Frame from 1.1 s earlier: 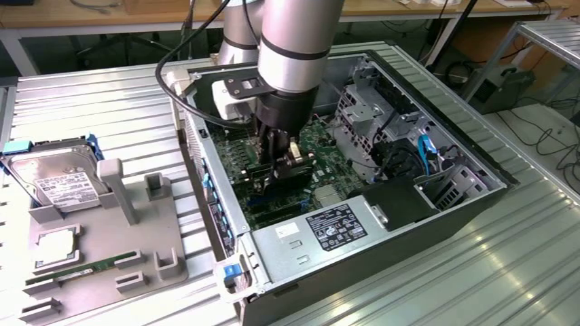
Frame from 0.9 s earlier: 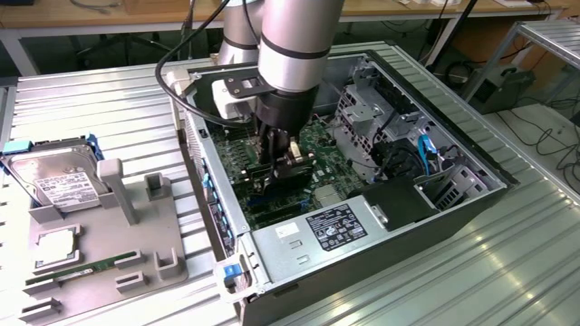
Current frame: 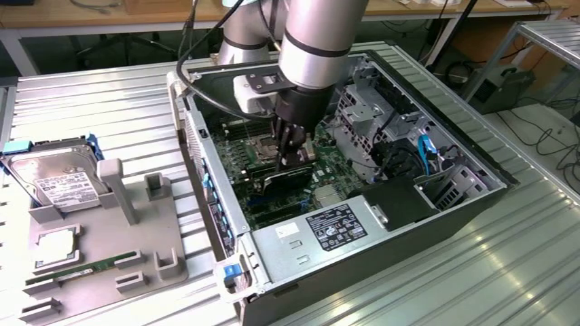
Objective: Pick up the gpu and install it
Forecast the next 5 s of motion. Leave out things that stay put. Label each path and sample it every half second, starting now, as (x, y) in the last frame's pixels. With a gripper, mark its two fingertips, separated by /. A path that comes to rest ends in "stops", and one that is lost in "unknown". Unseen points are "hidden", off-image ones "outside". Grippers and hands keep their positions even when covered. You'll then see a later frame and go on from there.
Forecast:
gripper: (281, 165)/(283, 169) (288, 165)/(288, 166) (289, 165)/(289, 165) (289, 165)/(289, 165) (286, 166)/(286, 166) (281, 168)/(281, 168) (276, 170)/(276, 170) (272, 172)/(272, 173) (268, 176)/(268, 176) stops

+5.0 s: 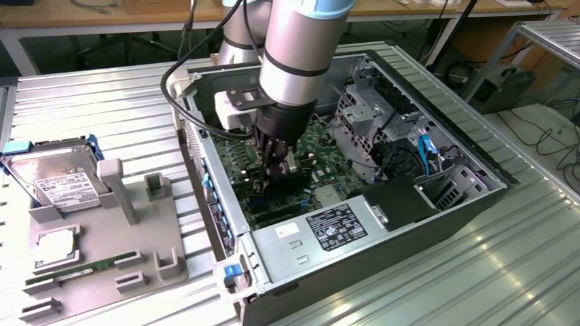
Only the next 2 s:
gripper: (266, 178)/(266, 178) (270, 171)/(270, 172) (279, 167)/(279, 167) (285, 163)/(286, 163) (289, 160)/(289, 160)

